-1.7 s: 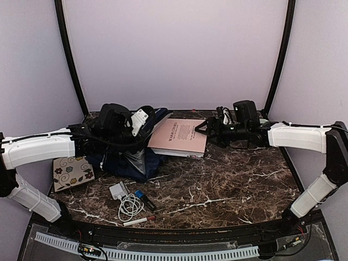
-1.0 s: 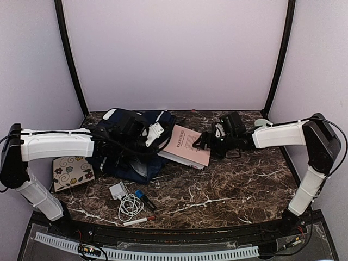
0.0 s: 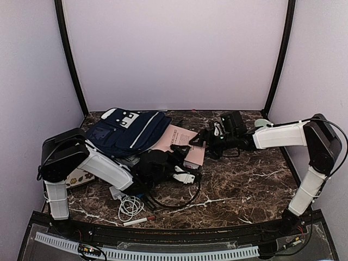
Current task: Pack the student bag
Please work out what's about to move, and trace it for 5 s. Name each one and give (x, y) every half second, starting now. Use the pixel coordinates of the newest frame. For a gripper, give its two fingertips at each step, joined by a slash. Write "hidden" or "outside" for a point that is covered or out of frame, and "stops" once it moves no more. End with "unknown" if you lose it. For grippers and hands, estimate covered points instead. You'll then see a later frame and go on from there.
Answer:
navy blue backpack: (128, 140) (129, 140) (129, 141) (129, 142) (130, 144) (131, 146) (132, 148) (133, 150) (143, 151) (156, 153) (162, 154)
pink book: (180, 146) (181, 145) (183, 143) (185, 142) (188, 143) (187, 143) (182, 140) (180, 136) (211, 120) (199, 133) (171, 141)
left gripper: (189, 147)/(173, 147) (187, 147)/(171, 148) (187, 145)/(171, 146) (178, 151)/(164, 151) (164, 163)/(152, 164) (154, 166)/(144, 167) (149, 153)/(145, 155) (148, 143)/(147, 146) (153, 136)/(152, 139) (160, 135)/(159, 138) (166, 139)/(165, 142)
right gripper: (189, 142)/(197, 152) (195, 138)/(204, 151) (194, 137)/(200, 148) (193, 139)/(196, 145) (197, 139)/(200, 146) (198, 137)/(201, 145) (193, 134)/(198, 141) (192, 130)/(197, 138) (223, 116)/(227, 124) (213, 129)/(217, 138) (182, 133)/(186, 143)

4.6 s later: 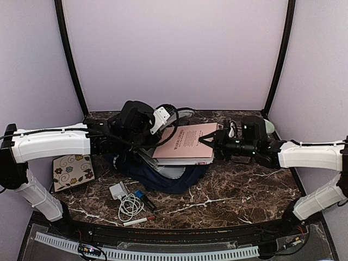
navy blue backpack: (160, 154) (163, 154) (163, 153) (163, 152) (162, 151) (161, 151) (161, 152) (166, 150) (172, 147) stops
pink book: (185, 144) (165, 140) (165, 139) (167, 138) (159, 139) (159, 140) (160, 141) hidden hidden hidden hidden
left gripper: (163, 137)/(162, 140) (167, 140)/(166, 142) (165, 131)/(164, 134) (164, 129)/(163, 132) (162, 127)/(161, 130) (164, 128)/(163, 131) (166, 129)/(165, 132) (163, 138)/(159, 143) (158, 151)/(150, 158) (143, 147)/(140, 152) (136, 145)/(136, 148)
right gripper: (198, 139)/(203, 148) (176, 131)/(179, 140) (170, 136)/(181, 148) (181, 140)/(186, 146) (154, 148)/(158, 154) (175, 156)/(179, 160) (197, 165)/(201, 167) (211, 152)/(213, 156) (221, 132)/(222, 138) (192, 156)/(195, 159) (175, 168)/(178, 169)

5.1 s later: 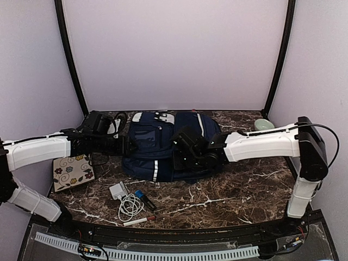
navy blue backpack: (171, 146) (170, 146) (169, 147) (167, 148) (167, 148) (167, 148) (166, 150) (165, 154) (165, 155) (166, 155) (166, 152)
left gripper: (136, 145)/(136, 147) (133, 143)/(133, 146) (128, 141)/(128, 144) (143, 148)/(141, 153) (183, 163)/(176, 171) (197, 158)/(191, 160) (190, 162)/(187, 164) (178, 169)/(177, 172) (159, 168)/(158, 170) (122, 160)/(122, 163) (132, 146)/(131, 149)
right gripper: (174, 167)/(177, 168) (188, 165)/(191, 167) (210, 163)/(212, 164) (213, 160)/(215, 162) (213, 160)/(215, 162) (213, 160)/(216, 162) (214, 153)/(217, 155) (215, 143)/(217, 145) (214, 144)/(216, 145) (214, 148)/(216, 149) (206, 160)/(208, 162)

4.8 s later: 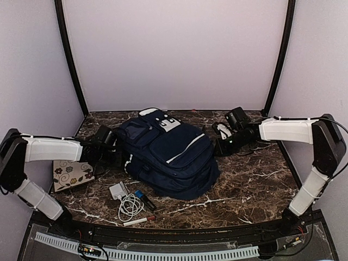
left gripper: (128, 158)/(127, 160) (138, 127)/(138, 130) (163, 137)/(165, 153) (187, 164)/(187, 169) (189, 167)/(189, 170) (179, 170)/(179, 173) (174, 175)/(173, 179) stops
right gripper: (214, 154)/(216, 156) (192, 169)/(194, 172) (189, 171)/(191, 174) (193, 173)/(195, 175) (201, 167)/(203, 169) (219, 140)/(223, 142) (210, 146)/(214, 151) (196, 175)/(200, 180) (193, 174)/(195, 179) (195, 172)/(197, 175) (196, 172)/(198, 175)

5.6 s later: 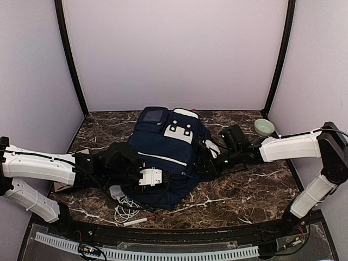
navy blue backpack: (166, 157) (166, 157) (166, 157) (169, 155) (170, 154) (170, 154) (170, 154) (170, 154) (170, 154) (171, 155) (175, 157)
left gripper: (172, 177)/(171, 180) (172, 177)/(171, 180) (173, 176)/(172, 179) (176, 179)/(174, 184) (166, 135)/(155, 141) (145, 116)/(141, 122) (158, 128)/(154, 131) (178, 143)/(171, 146) (162, 151)/(155, 153) (140, 160)/(137, 162) (155, 165)/(153, 168)
right gripper: (197, 172)/(199, 175) (199, 166)/(201, 169) (199, 157)/(201, 160) (201, 146)/(204, 150) (213, 121)/(216, 126) (207, 146)/(212, 151) (204, 162)/(208, 165) (204, 165)/(207, 168) (204, 167)/(207, 170) (201, 172)/(203, 174) (181, 173)/(183, 176)

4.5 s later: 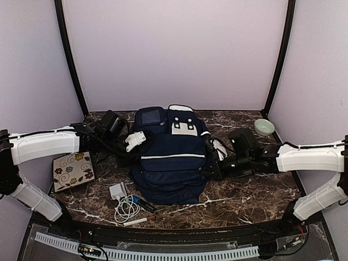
navy blue backpack: (171, 156) (176, 157) (178, 157) (179, 156) (180, 154) (181, 149) (177, 152) stops
left gripper: (139, 160)/(137, 163) (155, 165)/(153, 168) (167, 169)/(164, 173) (156, 138)/(154, 141) (145, 122)/(144, 125) (134, 135)/(133, 138) (130, 150)/(128, 154) (146, 142)/(136, 154) (185, 160)/(180, 165) (191, 161)/(189, 164) (196, 157)/(195, 159)
right gripper: (201, 172)/(203, 174) (180, 173)/(182, 176) (180, 172)/(182, 175) (185, 170)/(187, 172) (194, 167)/(196, 169) (209, 162)/(212, 164) (213, 154)/(215, 156) (213, 154)/(215, 156) (214, 156)/(216, 158) (213, 158)/(215, 160) (205, 160)/(207, 163)

